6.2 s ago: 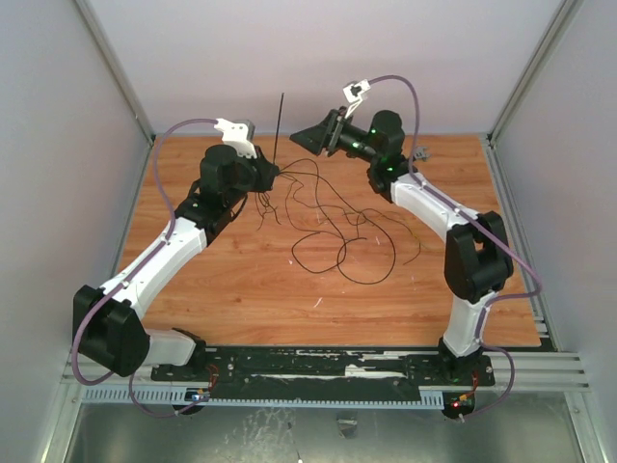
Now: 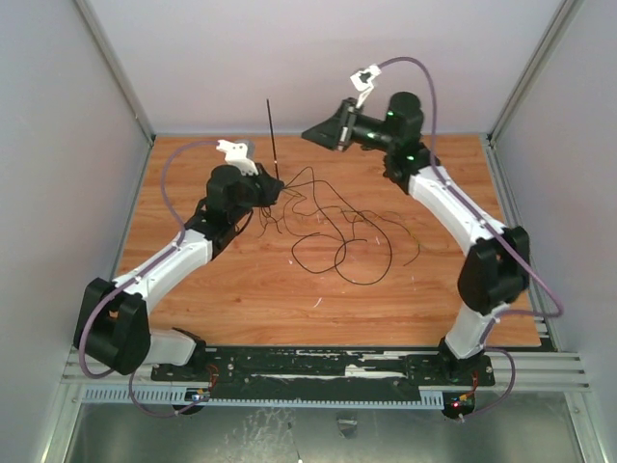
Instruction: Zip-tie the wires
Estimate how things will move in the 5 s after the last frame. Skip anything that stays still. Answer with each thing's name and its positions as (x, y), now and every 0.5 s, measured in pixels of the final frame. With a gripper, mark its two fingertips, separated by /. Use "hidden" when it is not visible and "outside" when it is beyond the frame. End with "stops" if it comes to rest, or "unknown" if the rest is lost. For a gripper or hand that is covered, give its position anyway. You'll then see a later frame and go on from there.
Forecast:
bundle of thin dark wires: (336, 227) (345, 234) (345, 245) (336, 254) (336, 254) (336, 254) (336, 254) (336, 254) (337, 254) (338, 253) (342, 246)
black zip tie: (273, 143) (319, 175) (323, 212) (285, 241) (285, 241) (286, 240) (287, 238) (288, 238) (289, 238) (292, 235) (302, 220)
left gripper: (284, 187)/(282, 182) (329, 190)/(330, 185) (338, 201)/(340, 196) (291, 215)/(295, 208) (260, 213)/(265, 200) (262, 226)/(268, 216) (269, 242)/(276, 236) (315, 279)/(320, 274) (321, 275)/(325, 270) (327, 268)/(331, 263) (331, 249)/(335, 244)
right gripper: (302, 134)/(305, 137) (372, 145)/(377, 154) (413, 157)/(419, 168) (407, 171)/(416, 182) (401, 183)/(413, 197) (388, 197)/(401, 212) (375, 210)/(391, 225) stops

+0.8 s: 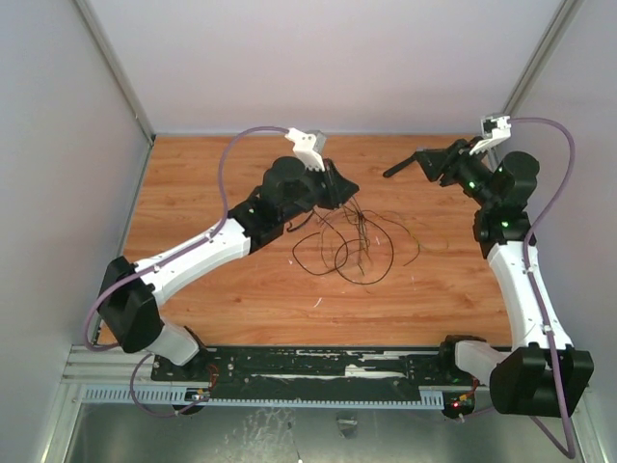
bundle of thin dark wires: (351, 239) (337, 254) (336, 254) (336, 254) (336, 254) (336, 254) (337, 254) (337, 254) (341, 251) (344, 239) (347, 230)
black zip tie: (347, 194) (286, 241) (285, 241) (285, 240) (287, 239) (288, 238) (289, 238) (289, 238) (298, 226) (308, 210) (316, 197)
left gripper: (357, 192)/(359, 187) (308, 215)/(310, 211) (266, 214)/(272, 202) (261, 221)/(267, 210) (263, 234)/(270, 227) (300, 268)/(305, 262) (319, 276)/(323, 272) (325, 272)/(329, 267) (331, 258)/(335, 253) (332, 234)/(335, 229) (334, 214)/(336, 209)
right gripper: (415, 152)/(421, 164) (409, 165)/(417, 175) (403, 180)/(415, 194) (393, 192)/(406, 206) (379, 206)/(394, 221) (376, 210)/(391, 225) (376, 209)/(391, 225) (375, 208)/(391, 226) (375, 208)/(391, 227) (372, 212)/(390, 229) (366, 216)/(386, 232)

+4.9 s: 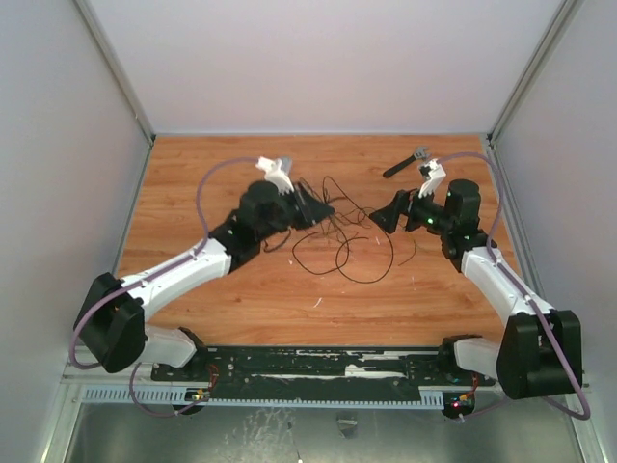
bundle of thin dark wires: (347, 230) (349, 230) (350, 231) (357, 223) (367, 207) (378, 203) (386, 211) (386, 212) (382, 211) (380, 216) (379, 224)
left gripper: (333, 214)/(335, 209) (342, 211)/(343, 206) (350, 208)/(351, 203) (355, 206)/(355, 201) (356, 205)/(356, 200) (370, 195)/(370, 190) (389, 181)/(389, 177) (392, 180)/(392, 175) (386, 183)/(386, 178) (374, 200)/(374, 195) (360, 222)/(360, 217)
right gripper: (369, 215)/(389, 231) (351, 224)/(370, 237) (332, 232)/(352, 243) (338, 211)/(355, 223) (368, 163)/(378, 180) (383, 154)/(394, 173) (383, 189)/(400, 205) (365, 212)/(387, 224) (340, 221)/(361, 231) (348, 208)/(362, 219) (372, 185)/(376, 199)

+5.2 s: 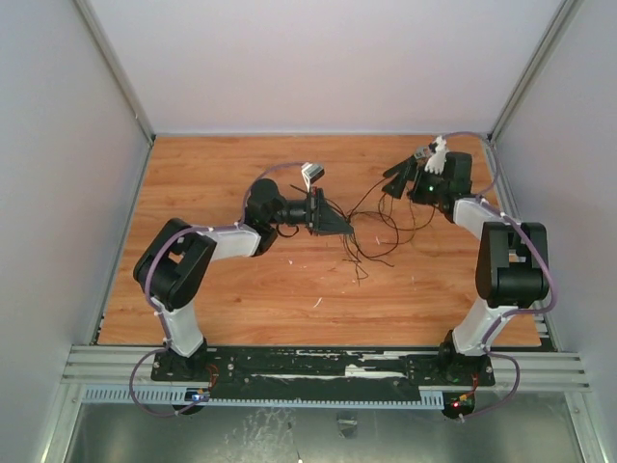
bundle of thin dark wires: (378, 228) (370, 228) (363, 228) (357, 231) (351, 236) (349, 238) (350, 238) (352, 239) (354, 241) stops
black zip tie: (320, 205) (307, 200) (293, 196) (284, 207) (275, 220) (278, 236) (285, 254) (308, 266) (334, 278) (359, 290) (362, 291)
left gripper: (353, 232)/(353, 228) (340, 226)/(340, 221) (328, 220)/(328, 215) (319, 230)/(319, 226) (310, 243)/(310, 239) (301, 251)/(303, 247) (293, 257)/(296, 253) (262, 249)/(260, 239) (228, 237)/(219, 221) (194, 225)/(178, 202) (197, 244)/(190, 220)
right gripper: (383, 175)/(383, 190) (375, 196)/(373, 224) (367, 218)/(363, 257) (373, 202)/(368, 239) (381, 181)/(375, 212) (384, 175)/(381, 200) (384, 175)/(387, 194) (398, 194)/(406, 210) (415, 216)/(428, 230) (432, 239)/(449, 250) (425, 242)/(442, 251)

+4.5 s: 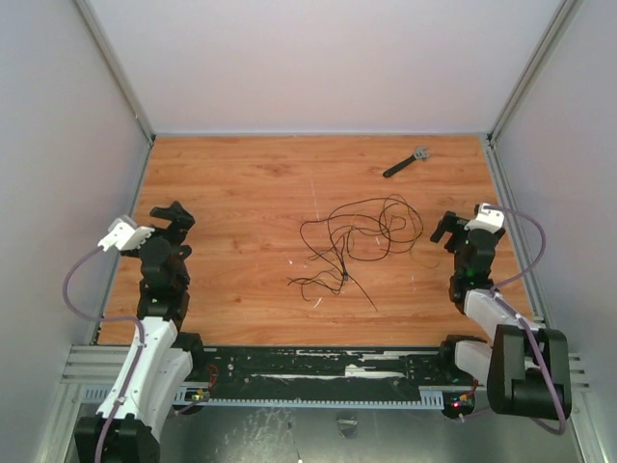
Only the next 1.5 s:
left gripper: (192, 225)/(175, 202) (197, 245)/(190, 221) (207, 261)/(208, 240) (212, 241)/(185, 244)
right gripper: (433, 240)/(450, 251) (425, 242)/(442, 251) stops

